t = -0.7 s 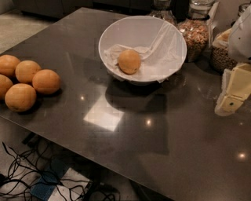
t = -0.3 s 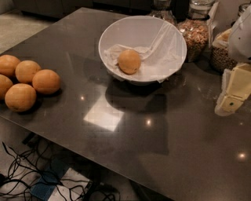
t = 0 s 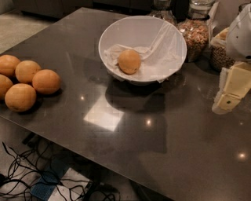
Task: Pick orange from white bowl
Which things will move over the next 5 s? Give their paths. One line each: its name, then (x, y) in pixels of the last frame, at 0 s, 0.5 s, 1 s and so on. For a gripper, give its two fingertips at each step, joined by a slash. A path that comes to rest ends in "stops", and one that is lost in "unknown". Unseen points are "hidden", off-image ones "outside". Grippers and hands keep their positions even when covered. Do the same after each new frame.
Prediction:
robot gripper: (217, 110)/(212, 43) (193, 97)/(191, 36) (179, 88)/(179, 31) (169, 82)/(171, 25) (158, 75)/(163, 20) (147, 69)/(156, 19) (137, 66)/(148, 18) (133, 62)/(139, 26) (131, 62)/(134, 32) (130, 65)/(131, 38) (129, 72)/(129, 44)

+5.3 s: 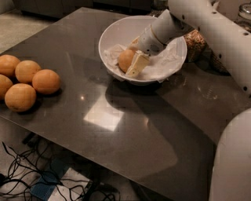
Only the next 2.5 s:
orange: (129, 62) (129, 61) (129, 62) (131, 60) (139, 49) (147, 40)
robot gripper: (128, 76)/(127, 49) (127, 76)/(125, 53) (125, 74)/(123, 56) (127, 71)/(125, 54) (136, 62)/(135, 40) (144, 55)/(143, 29)

